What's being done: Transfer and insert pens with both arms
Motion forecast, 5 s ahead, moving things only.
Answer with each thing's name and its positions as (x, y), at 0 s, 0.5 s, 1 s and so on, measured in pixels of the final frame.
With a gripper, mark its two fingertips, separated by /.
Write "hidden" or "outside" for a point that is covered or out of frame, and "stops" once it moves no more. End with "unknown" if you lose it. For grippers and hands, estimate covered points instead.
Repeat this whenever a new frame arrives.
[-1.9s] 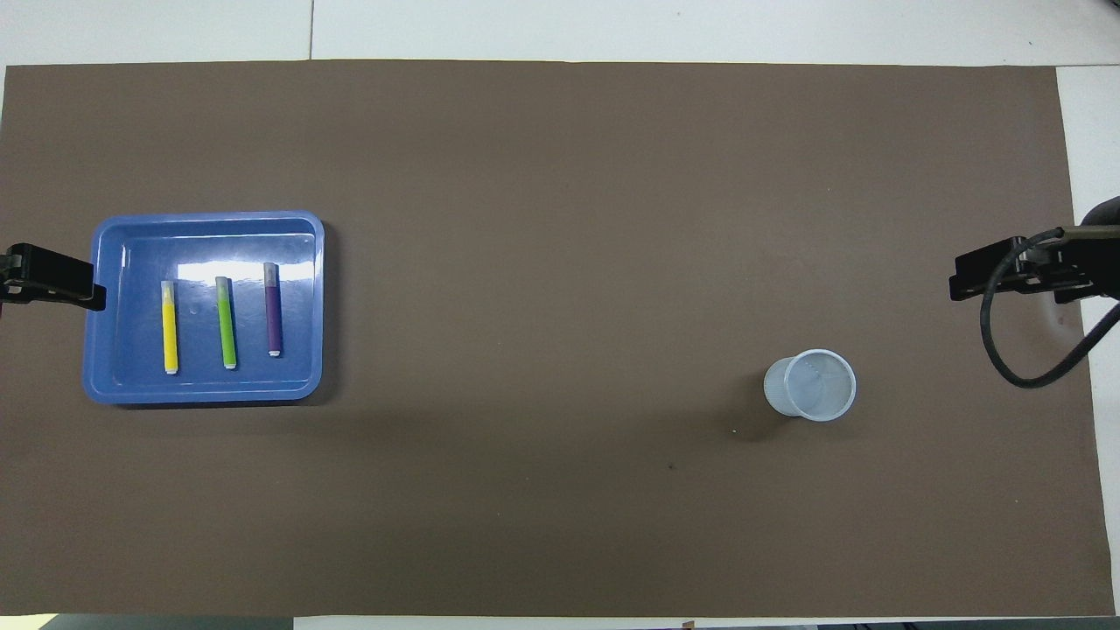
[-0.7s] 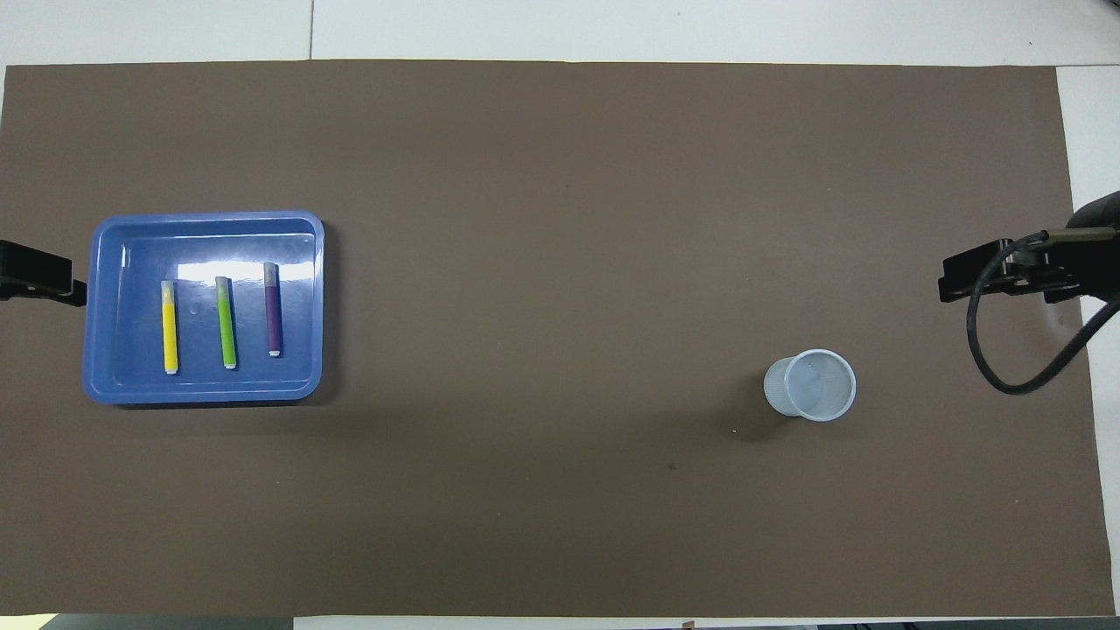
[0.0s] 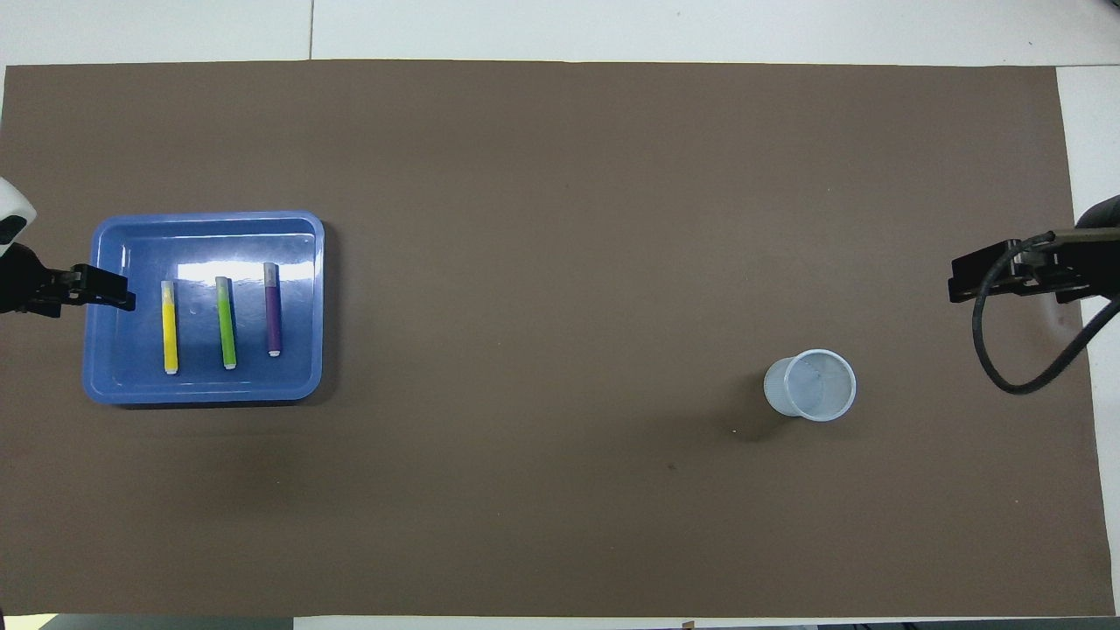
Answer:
yellow pen: (170, 327) (170, 327) (170, 327) (170, 327) (164, 323) (179, 302) (234, 282) (389, 310) (523, 344) (569, 361) (571, 363)
robot's left gripper: (126, 301)/(56, 307) (186, 310)/(127, 313) (186, 313)/(132, 315) (177, 318)/(149, 320) (169, 317)/(158, 318) (164, 294)/(153, 296) (232, 261)/(223, 273) (384, 300)/(379, 316) (511, 339)/(511, 356) (566, 362)/(569, 378) (558, 360)/(561, 376)
robot's right gripper: (1058, 292)/(957, 291) (1058, 292)/(957, 292) (1058, 292)/(957, 292) (1058, 292)/(957, 292) (1033, 312)/(942, 306) (978, 317)/(899, 304) (921, 366)/(842, 364) (821, 385)/(748, 369) (742, 394)/(677, 360) (674, 405)/(603, 371) (626, 377)/(567, 351)

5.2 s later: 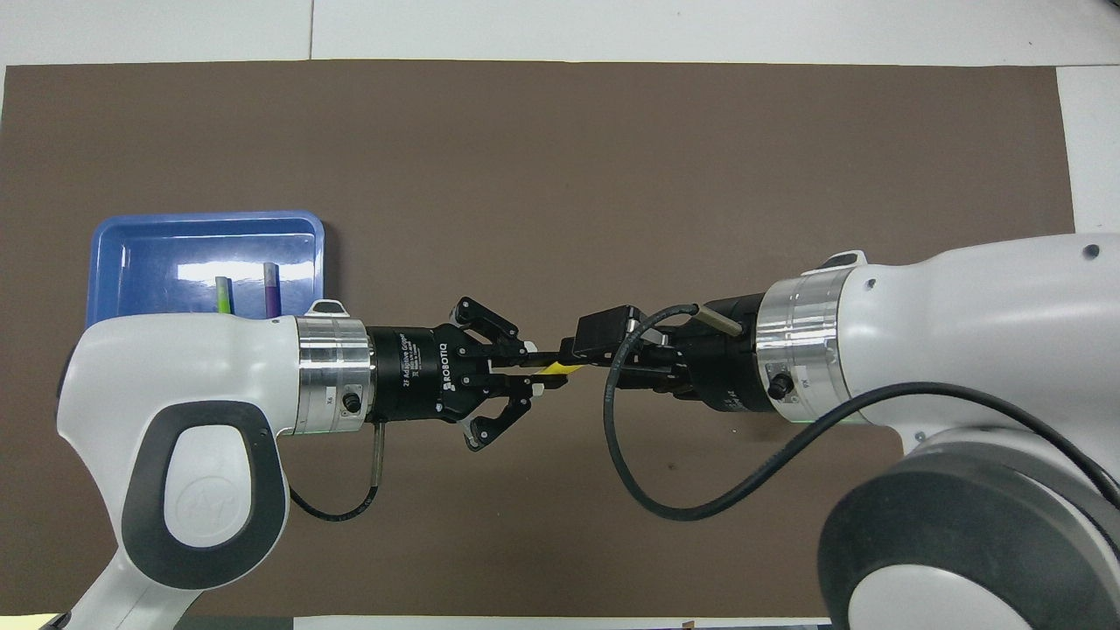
yellow pen: (571, 362) (571, 362) (571, 362) (571, 362) (594, 381) (685, 406) (816, 372) (833, 354) (819, 379) (825, 389) (817, 380)
robot's left gripper: (558, 359)/(561, 375) (557, 360)/(561, 376) (557, 360)/(560, 376) (553, 357)/(557, 373) (549, 346)/(557, 388) (518, 312)/(537, 402) (468, 294)/(487, 381) (430, 323)/(420, 406) (348, 325)/(299, 386) (273, 331)/(202, 357) (213, 303)/(146, 307)
robot's right gripper: (619, 376)/(565, 353) (615, 356)/(574, 336) (611, 347)/(576, 329) (602, 344)/(589, 337) (604, 361)/(590, 356) (719, 384)/(703, 387) (860, 334)/(845, 342) (842, 321)/(829, 328) (833, 344)/(818, 352) (887, 332)/(819, 367) (817, 368)/(753, 379)

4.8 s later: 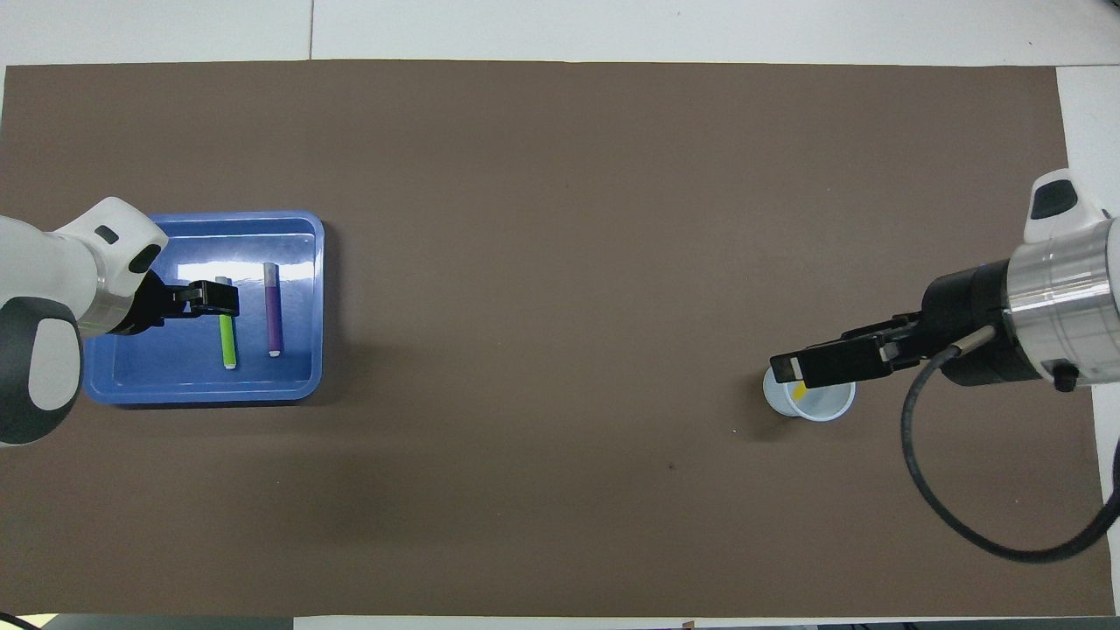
green pen: (226, 322) (226, 322) (226, 322) (217, 323) (212, 321) (202, 308) (263, 300) (388, 312) (456, 359) (460, 371) (468, 376)
robot's left gripper: (230, 306)/(160, 316) (220, 303)/(157, 305) (239, 306)/(188, 307) (224, 305)/(208, 306) (220, 302)/(209, 302) (205, 284)/(194, 286) (252, 271)/(243, 281) (370, 297)/(364, 313) (444, 348)/(442, 365) (441, 366)/(440, 383) (457, 365)/(457, 383)
robot's right gripper: (840, 349)/(776, 371) (810, 373)/(750, 360) (742, 379)/(685, 330) (732, 386)/(674, 337) (725, 388)/(666, 340) (709, 387)/(648, 340) (701, 387)/(639, 341) (614, 395)/(548, 343) (546, 411)/(475, 361) (528, 385)/(469, 341) (504, 395)/(456, 363)

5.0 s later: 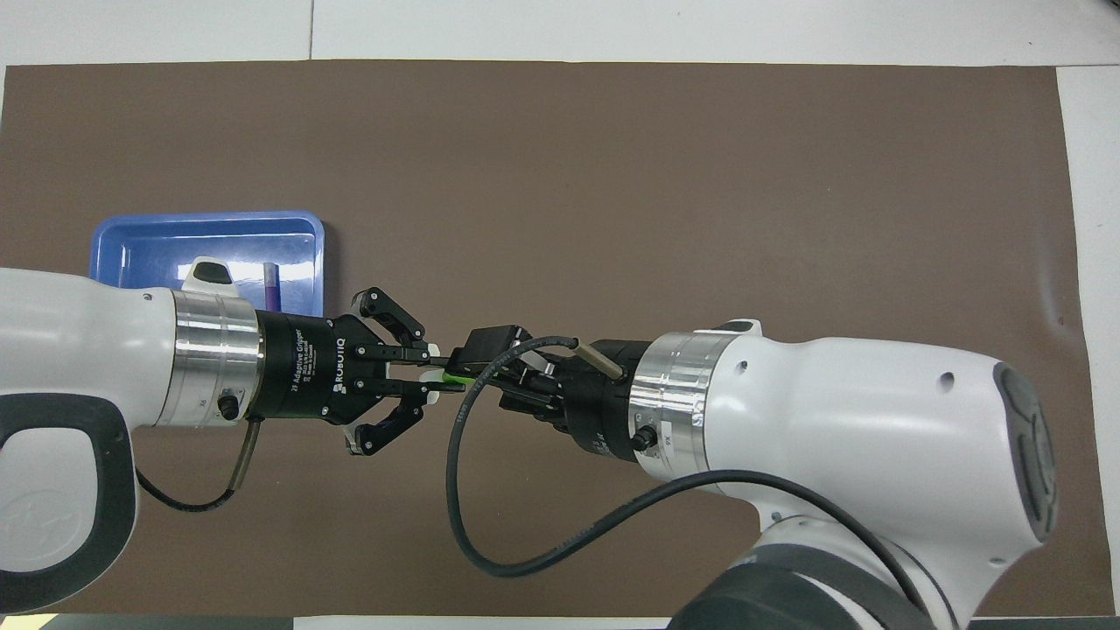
green pen: (469, 376) (469, 374) (469, 369) (467, 363) (483, 364) (623, 371) (780, 367) (820, 365) (812, 367) stops
robot's left gripper: (457, 365)/(457, 383) (456, 363)/(456, 380) (456, 361)/(456, 379) (451, 355)/(452, 372) (447, 330)/(448, 394) (383, 282)/(389, 379) (323, 299)/(303, 386) (261, 301)/(220, 371) (237, 302)/(179, 343) (262, 297)/(202, 316) (280, 309)/(220, 318)
robot's right gripper: (504, 395)/(456, 363) (502, 385)/(466, 360) (511, 375)/(477, 350) (506, 366)/(493, 356) (508, 363)/(495, 353) (654, 371)/(639, 370) (805, 352)/(791, 361) (838, 349)/(826, 359) (835, 358)/(821, 369) (867, 334)/(808, 381) (831, 348)/(768, 367)

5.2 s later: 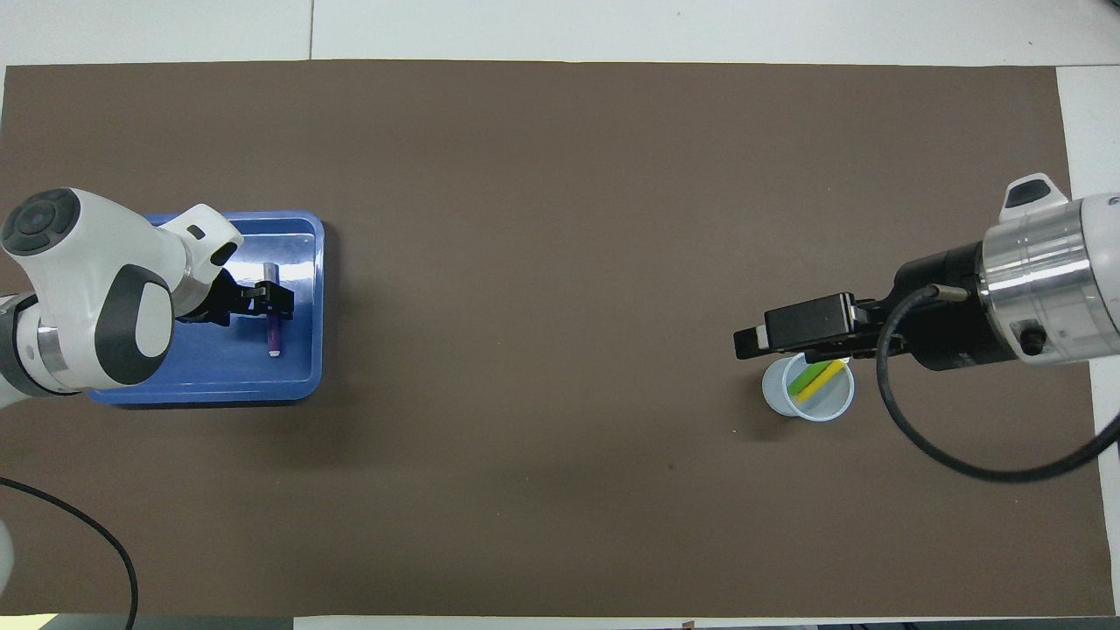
purple pen: (273, 310) (273, 310) (271, 310) (268, 310) (252, 300) (221, 306) (268, 330) (386, 376) (437, 382) stops
robot's left gripper: (286, 311)/(228, 317) (292, 313)/(245, 315) (284, 309)/(252, 310) (272, 308)/(262, 308) (256, 295)/(246, 296) (221, 288)/(209, 292) (270, 310)/(261, 323) (394, 370)/(388, 386) (441, 374)/(441, 391) (438, 370)/(438, 386) (441, 364)/(442, 380)
robot's right gripper: (802, 353)/(739, 347) (737, 368)/(672, 341) (710, 375)/(644, 342) (695, 382)/(630, 343) (679, 384)/(614, 342) (671, 385)/(605, 341) (660, 388)/(594, 342) (580, 406)/(510, 354) (521, 448)/(442, 409) (529, 420)/(454, 382) (513, 404)/(454, 373)

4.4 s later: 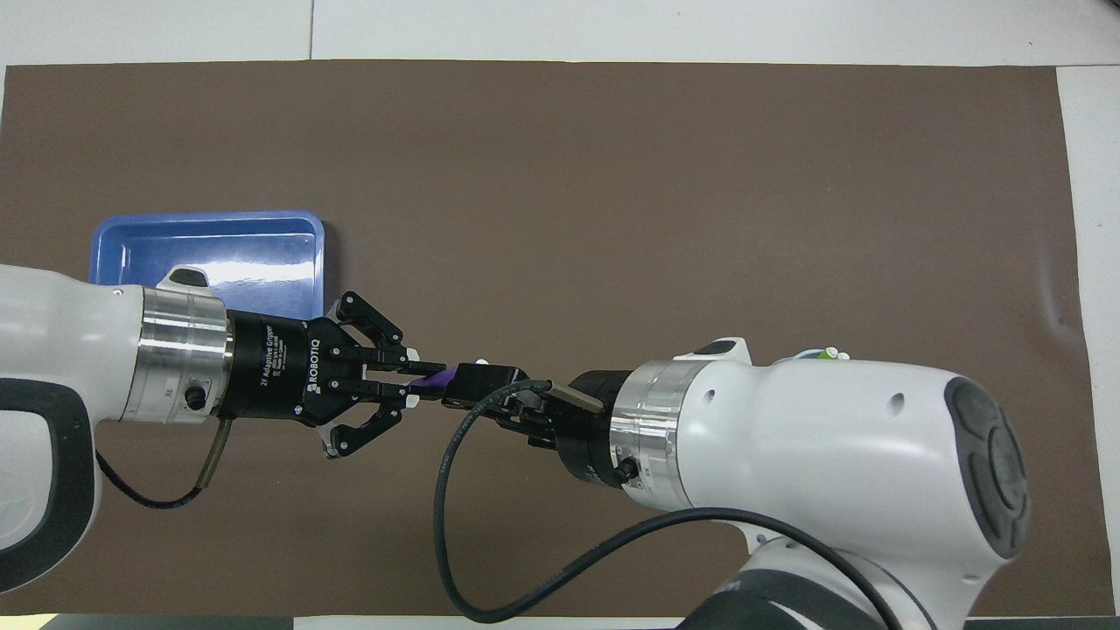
purple pen: (439, 378) (441, 376) (443, 374) (445, 373) (446, 371) (447, 371) (496, 370) (704, 372) hidden hidden hidden
robot's left gripper: (438, 372)/(438, 389) (441, 364)/(442, 381) (445, 366)/(446, 383) (446, 366)/(447, 383) (447, 364)/(448, 381) (448, 365)/(449, 381) (450, 349)/(453, 399) (410, 325)/(404, 419) (332, 272)/(305, 362) (225, 258)/(160, 328) (116, 300)/(13, 326)
robot's right gripper: (530, 434)/(453, 397) (517, 403)/(457, 370) (504, 400)/(455, 374) (493, 393)/(457, 374) (493, 380)/(459, 360) (482, 371)/(468, 363) (515, 356)/(502, 347) (738, 347)/(724, 347) (832, 339)/(821, 351) (807, 341)/(798, 354) (790, 348)/(783, 363)

